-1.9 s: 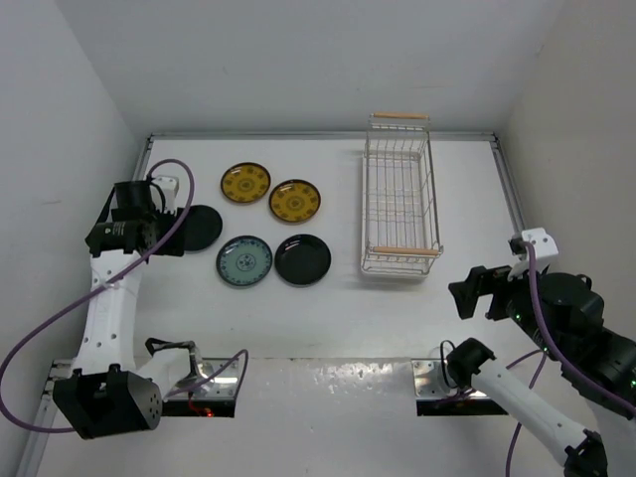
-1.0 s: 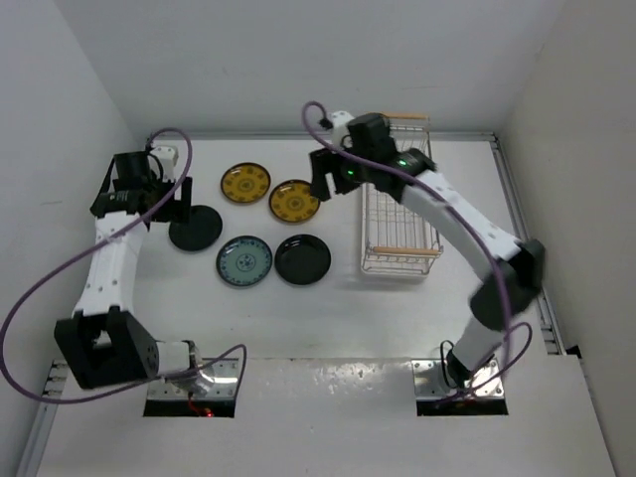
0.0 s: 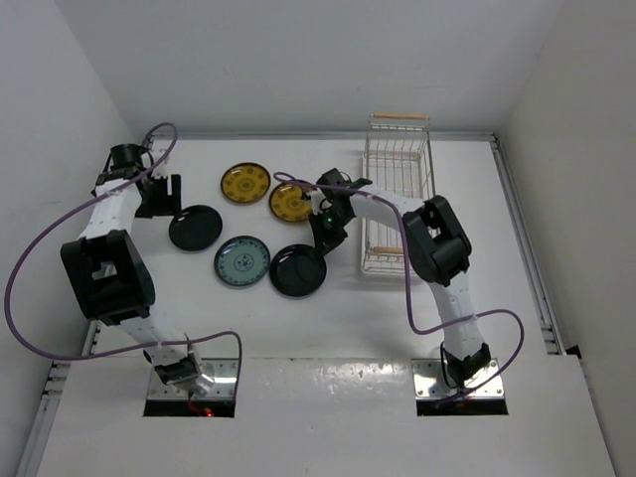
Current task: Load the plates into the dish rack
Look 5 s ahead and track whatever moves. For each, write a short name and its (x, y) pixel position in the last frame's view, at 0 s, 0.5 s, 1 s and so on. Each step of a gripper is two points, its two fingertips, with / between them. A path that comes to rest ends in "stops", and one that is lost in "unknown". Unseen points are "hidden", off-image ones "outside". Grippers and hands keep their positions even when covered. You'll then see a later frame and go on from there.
black plate: (297, 270) (316, 176) hidden hidden hidden hidden (409, 225) (409, 225) (412, 225) (412, 225) hidden
black plate: (196, 228) (196, 228) (196, 228) (196, 228) (196, 228) (196, 228) (197, 227) (212, 225) (263, 195) (296, 191) (364, 167)
robot's left gripper: (152, 215)/(180, 214) (157, 179)/(183, 180) (166, 177)/(191, 178) (169, 176)/(193, 178) (169, 176)/(194, 178) (162, 188)/(193, 190) (169, 222)/(187, 220) (190, 220)/(190, 220) (233, 168)/(233, 168) (260, 163)/(266, 170) (219, 161)/(243, 169)
robot's right gripper: (320, 255)/(320, 255) (356, 150)/(356, 150) (442, 171)/(442, 171) (434, 204)/(434, 204) (433, 219)/(433, 219) (420, 220)/(436, 218) (400, 194)/(424, 190) (380, 190)/(408, 183) (294, 192)/(318, 176) (299, 193)/(300, 193) (391, 180)/(393, 180)

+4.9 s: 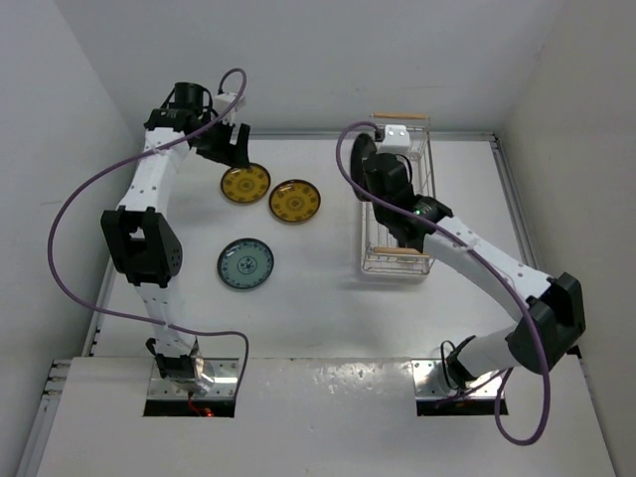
black plate: (364, 167) hidden hidden hidden hidden (403, 225) (403, 225) (403, 225) hidden hidden (409, 225)
teal patterned plate: (245, 263) (245, 263) (245, 263) (247, 262) (261, 243) (290, 216) (307, 208) (369, 173) hidden hidden (396, 226)
robot's left gripper: (224, 157)/(248, 165) (219, 209)/(239, 218) (214, 238)/(233, 248) (213, 251)/(231, 261) (236, 261)/(236, 261) (268, 201)/(268, 201) (268, 188)/(278, 198) (237, 183)/(260, 192) (233, 185)/(256, 194) (230, 188)/(254, 197) (219, 189)/(244, 197)
robot's right gripper: (373, 174)/(375, 174) (419, 220)/(421, 220) (415, 229)/(417, 229) (402, 231)/(419, 230) (385, 199)/(419, 195) (299, 216)/(323, 203) (309, 205)/(311, 205) (393, 176)/(396, 176) (405, 222)/(407, 222) (391, 225)/(413, 223) (331, 162)/(352, 157)

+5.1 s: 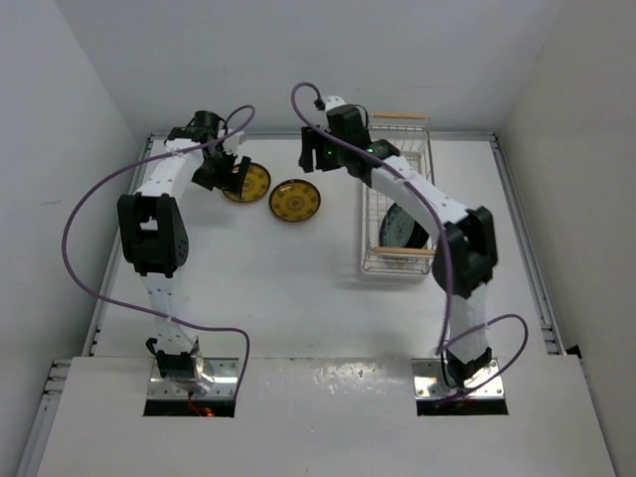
yellow patterned plate: (294, 201) (294, 201) (292, 197) (325, 174) (381, 190) (400, 204) (403, 214) (399, 219) (394, 221) hidden hidden
robot's left gripper: (212, 189)/(238, 196) (199, 199)/(225, 204) (199, 198)/(226, 203) (199, 198)/(226, 203) (200, 198)/(227, 203) (201, 198)/(227, 203) (201, 198)/(227, 203) (201, 198)/(227, 203) (200, 198)/(227, 203) (205, 196)/(231, 200) (214, 186)/(234, 183)
robot's right gripper: (304, 161)/(324, 158) (310, 206)/(324, 207) (318, 201)/(318, 201) (344, 142)/(344, 142) (408, 180)/(408, 180) (406, 209)/(406, 209) (414, 218)/(414, 218) (409, 223)/(409, 223) (399, 224)/(401, 224) (379, 212)/(406, 211) (371, 187)/(403, 186)

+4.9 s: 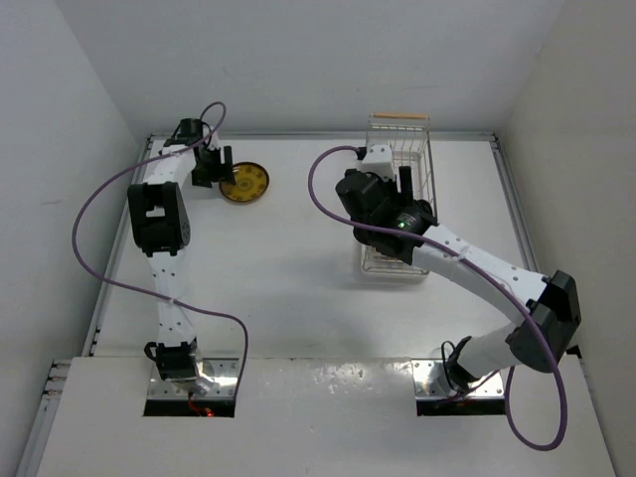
yellow patterned plate: (243, 182) (265, 195) (288, 181) (301, 193) (355, 165) hidden hidden hidden (380, 222) stops
robot's left gripper: (213, 186)/(234, 183) (243, 190)/(243, 190) (264, 163)/(264, 163) (274, 176)/(280, 179) (215, 176)/(240, 175) (211, 178)/(237, 177) (212, 180)/(237, 179) (211, 181)/(236, 180) (209, 181)/(234, 180) (206, 183)/(232, 183) (205, 185)/(232, 186)
robot's right gripper: (372, 187)/(403, 186) (350, 191)/(383, 184) (316, 193)/(341, 188) (311, 195)/(312, 195) (368, 164)/(369, 164) (398, 203)/(400, 203) (389, 221)/(390, 221) (377, 220)/(394, 220) (429, 164)/(468, 173) (490, 221)/(520, 246) (488, 217)/(514, 244)

